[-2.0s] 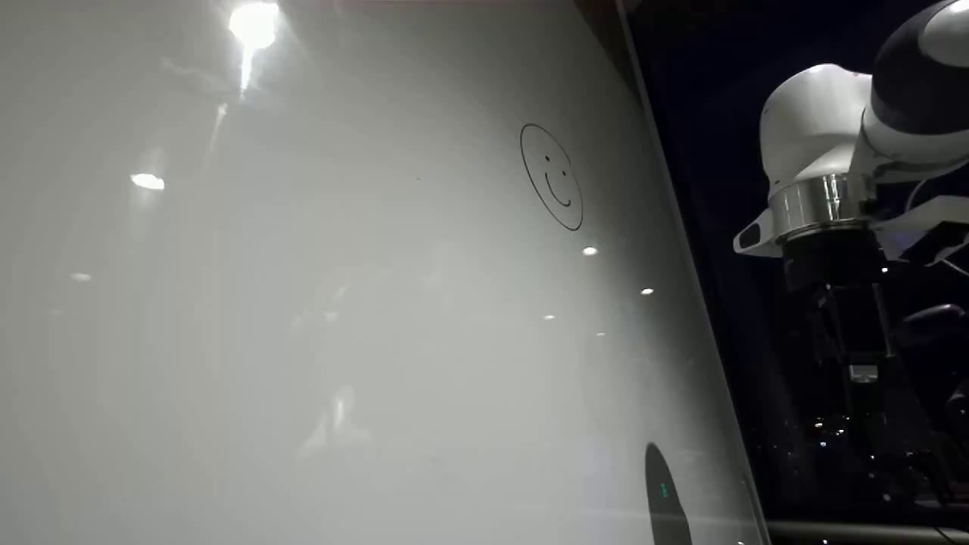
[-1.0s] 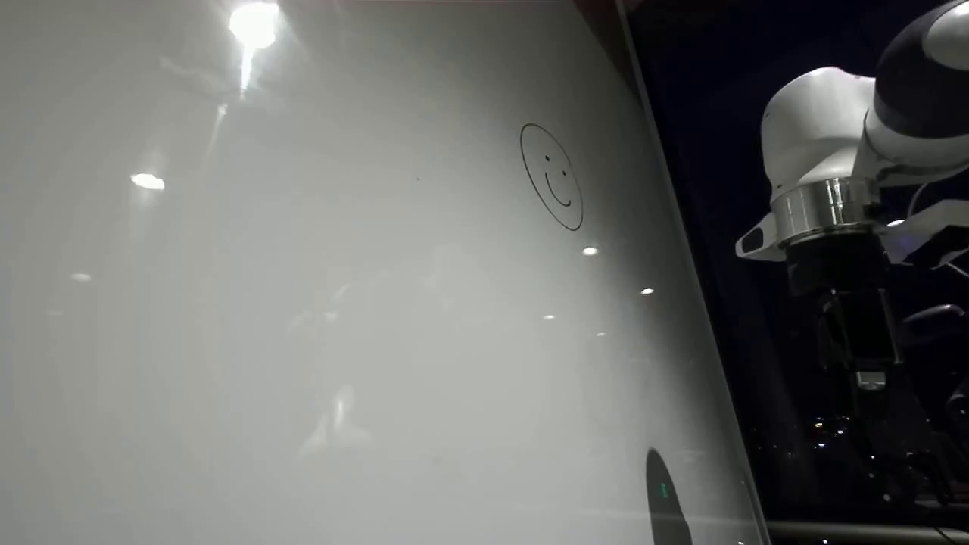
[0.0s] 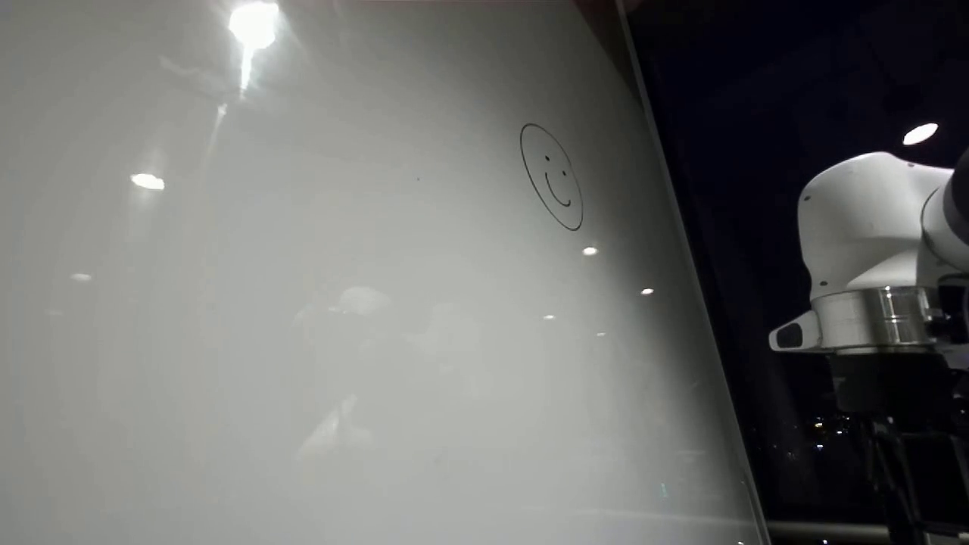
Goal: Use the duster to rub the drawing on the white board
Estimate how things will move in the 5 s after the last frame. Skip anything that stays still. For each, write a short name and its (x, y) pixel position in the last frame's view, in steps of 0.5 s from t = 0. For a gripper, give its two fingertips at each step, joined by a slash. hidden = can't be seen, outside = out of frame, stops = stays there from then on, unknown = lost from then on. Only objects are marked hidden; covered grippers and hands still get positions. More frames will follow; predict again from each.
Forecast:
gripper: (908, 543)/outside outside outside outside outside outside outside outside outside (825, 543)/outside (740, 353)/(740, 347)

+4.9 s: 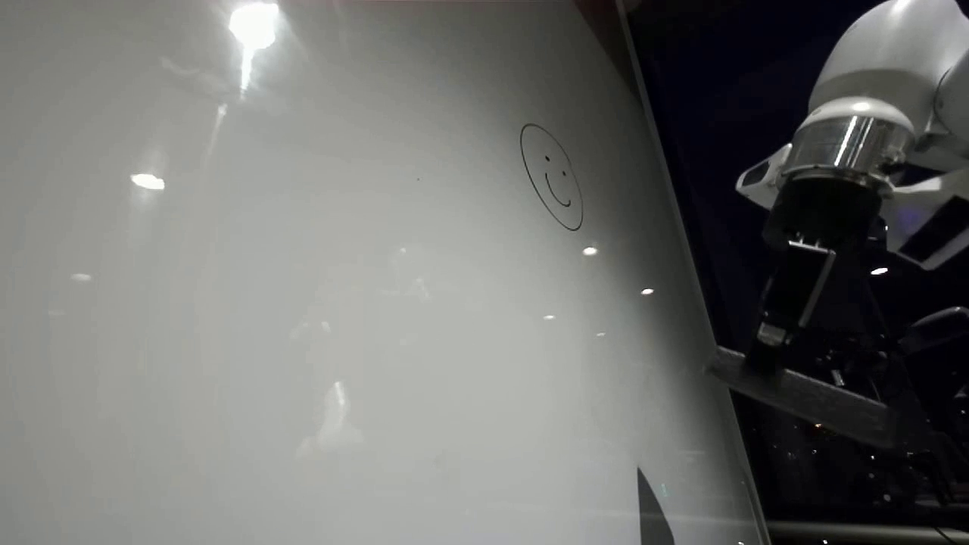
dark grey whiteboard duster: (802, 397) (710, 280) (645, 241) (609, 226) (601, 223) (600, 220) (600, 219) (600, 218) (606, 227) (620, 240) (622, 241)
gripper: (752, 373)/(754, 370) (677, 264)/(672, 249) (618, 222)/(608, 204) (593, 218)/(580, 204) (590, 215)/(577, 201) (590, 212)/(577, 199) (590, 210)/(577, 198) (591, 210)/(577, 198) (597, 220)/(584, 209) (609, 232)/(596, 222) (609, 231)/(596, 222)

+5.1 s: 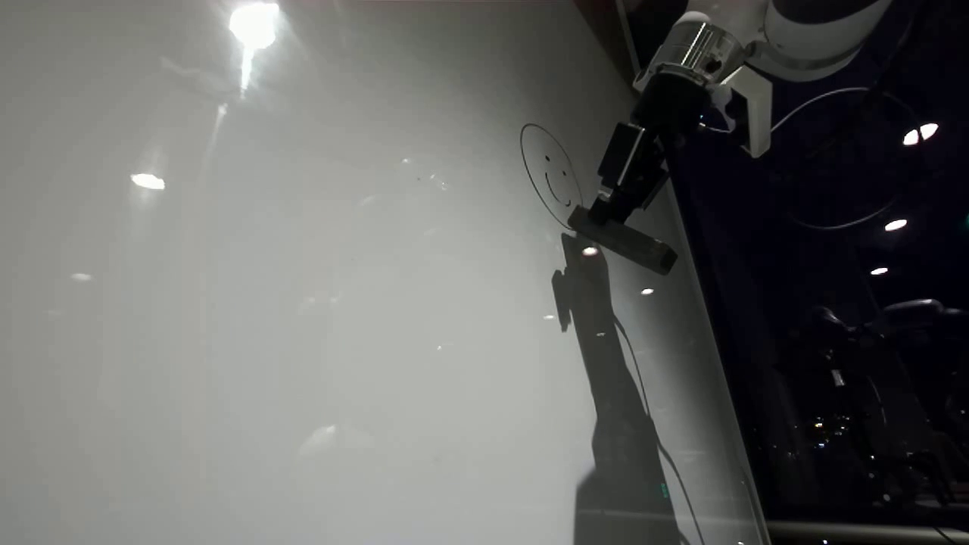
dark grey whiteboard duster: (622, 241) (622, 239) (622, 239) (620, 236) (619, 232) (617, 230) (613, 227) (605, 202) (591, 150) (575, 130) (565, 175)
gripper: (609, 231)/(596, 221) (608, 229)/(595, 220) (608, 229)/(595, 220) (607, 226)/(594, 216) (607, 223)/(594, 215) (607, 220)/(595, 213) (602, 215)/(589, 208) (601, 214)/(588, 206) (583, 144)/(570, 133) (577, 115)/(563, 102) (573, 163)/(559, 153)

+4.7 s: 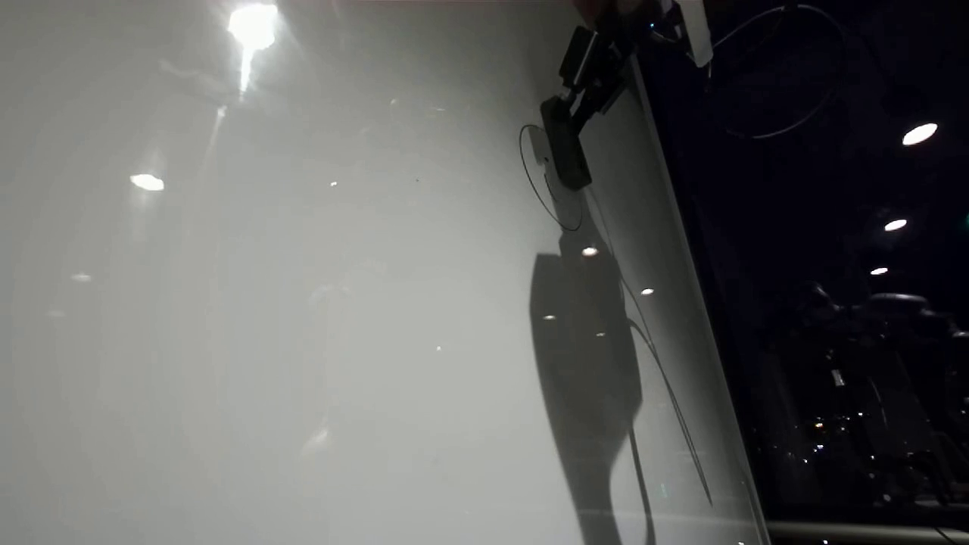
dark grey whiteboard duster: (565, 144) (565, 202) (564, 217) (561, 224) (550, 190) (551, 168) (571, 168) (590, 182) (592, 202) (577, 202) (560, 200)
gripper: (572, 134)/(558, 122) (571, 189)/(557, 179) (573, 227)/(560, 220) (567, 207)/(553, 198) (556, 171)/(540, 158) (558, 154)/(541, 139) (580, 154)/(564, 143) (596, 173)/(582, 163) (598, 190)/(584, 180) (595, 201)/(582, 192) (578, 196)/(562, 184)

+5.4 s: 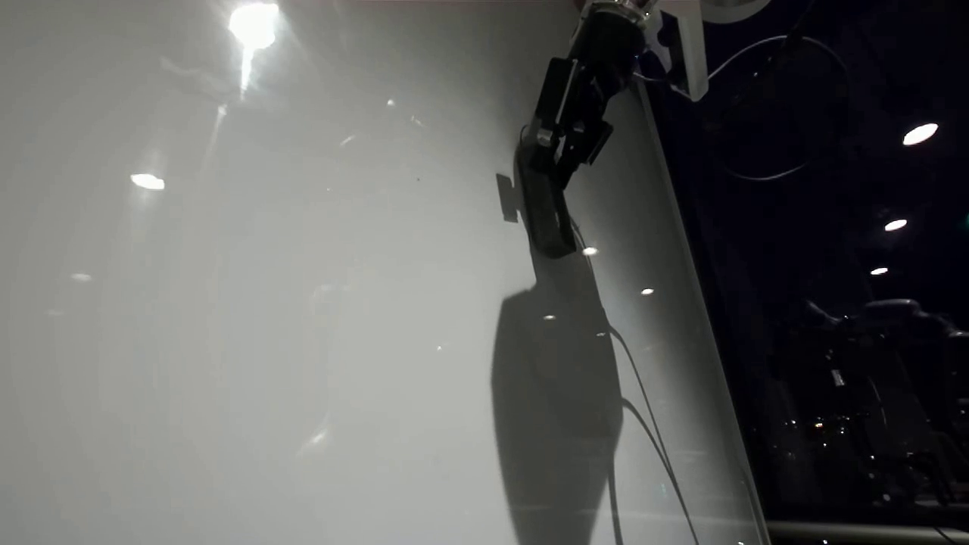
dark grey whiteboard duster: (547, 198) (538, 174) (536, 144) (555, 162) (572, 192) (585, 222) (587, 245) (569, 251) (547, 244) (539, 215) (536, 179)
gripper: (556, 187)/(539, 171) (550, 166)/(533, 147) (545, 131)/(528, 110) (562, 152)/(546, 134) (585, 189)/(571, 176) (592, 210)/(578, 198) (592, 231)/(579, 221) (577, 235)/(563, 224) (551, 224)/(535, 213) (546, 198)/(530, 185) (544, 166)/(527, 150)

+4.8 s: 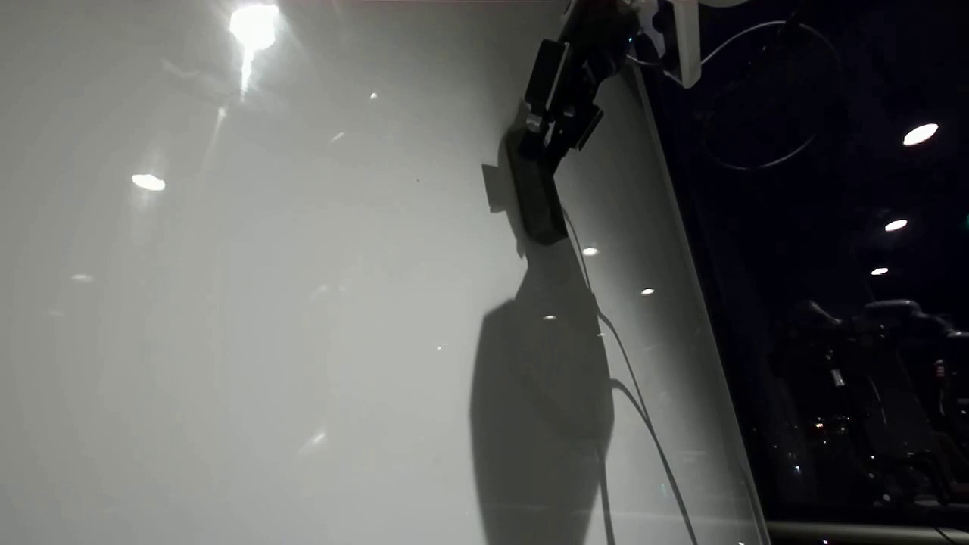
dark grey whiteboard duster: (536, 186) (536, 169) (539, 160) (555, 185) (585, 243) (646, 308) (758, 385) (842, 447) hidden hidden hidden
gripper: (544, 174)/(528, 158) (544, 155)/(527, 140) (545, 148)/(529, 132) (560, 174)/(546, 161) (583, 219)/(570, 211) (632, 282)/(626, 282) (737, 347)/(743, 354) (826, 445)/(843, 464) outside outside outside

